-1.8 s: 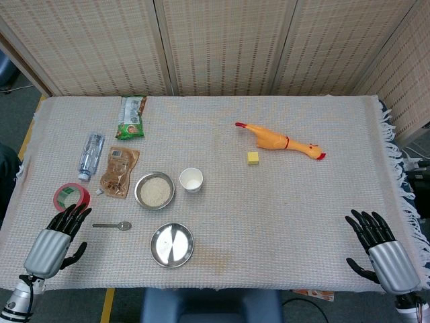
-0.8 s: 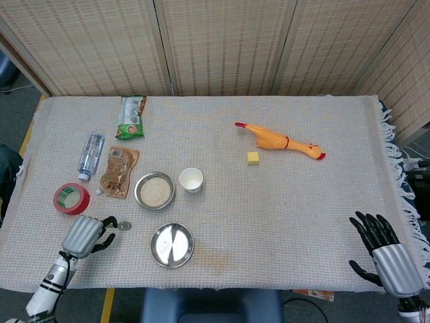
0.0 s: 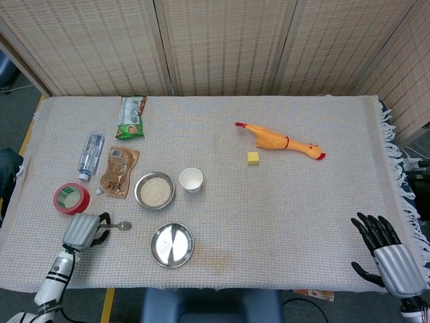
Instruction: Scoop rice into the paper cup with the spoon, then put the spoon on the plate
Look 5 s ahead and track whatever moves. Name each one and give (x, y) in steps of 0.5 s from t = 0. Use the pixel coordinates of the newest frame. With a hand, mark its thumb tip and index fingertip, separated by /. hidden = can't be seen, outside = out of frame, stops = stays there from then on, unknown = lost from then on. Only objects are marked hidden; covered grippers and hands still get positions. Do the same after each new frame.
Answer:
metal spoon: (114, 225) (114, 225) (114, 226) (112, 228) (112, 228) (115, 221) (130, 204) (136, 187) (136, 182) (137, 186) (139, 190)
left robot hand: (108, 231)/(109, 223) (105, 230)/(106, 222) (102, 229)/(103, 224) (101, 229)/(101, 225) (100, 229)/(100, 224) (102, 221)/(103, 216) (118, 203)/(119, 198) (127, 188)/(128, 183) (129, 183)/(130, 178) (130, 186)/(132, 181) (131, 190)/(133, 185)
right robot hand: (352, 263)/(351, 219) (352, 264)/(351, 220) (352, 264)/(351, 220) (352, 264)/(350, 220) (351, 264)/(350, 220) (351, 265)/(349, 221) (350, 266)/(349, 221) (349, 270)/(346, 225) (347, 276)/(343, 230) stops

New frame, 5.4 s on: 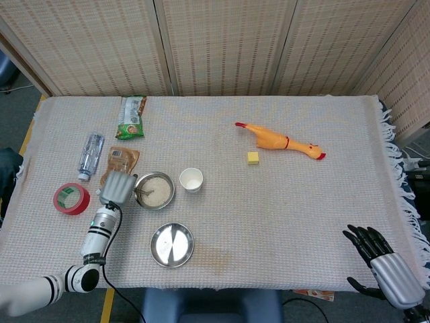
metal spoon: (139, 192) (140, 190) (141, 187) (142, 186) (149, 184) (165, 180) (176, 178) (174, 173) (176, 173) (177, 174) (181, 174)
left robot hand: (131, 192)/(133, 187) (130, 190)/(131, 185) (128, 188)/(128, 183) (129, 187)/(129, 182) (137, 186)/(137, 181) (152, 181)/(153, 176) (163, 178)/(164, 173) (162, 173)/(162, 168) (165, 172)/(166, 167) (168, 172)/(171, 167) (172, 173)/(175, 168)

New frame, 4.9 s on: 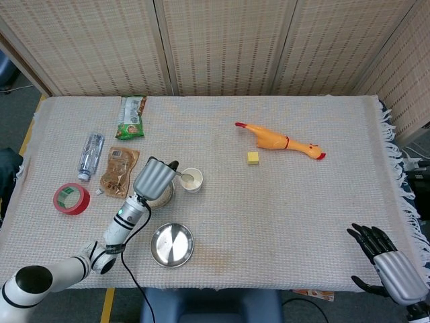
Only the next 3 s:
metal spoon: (179, 174) (184, 172) (188, 176) (181, 210) (171, 246) stops
left robot hand: (171, 173)/(174, 168) (175, 171)/(178, 167) (175, 173)/(178, 168) (167, 207)/(168, 202) (158, 244)/(161, 239) (156, 246)/(161, 235) (153, 241)/(165, 218)
right robot hand: (352, 277)/(347, 230) (352, 280)/(346, 232) (351, 280)/(346, 232) (348, 282)/(341, 234) stops

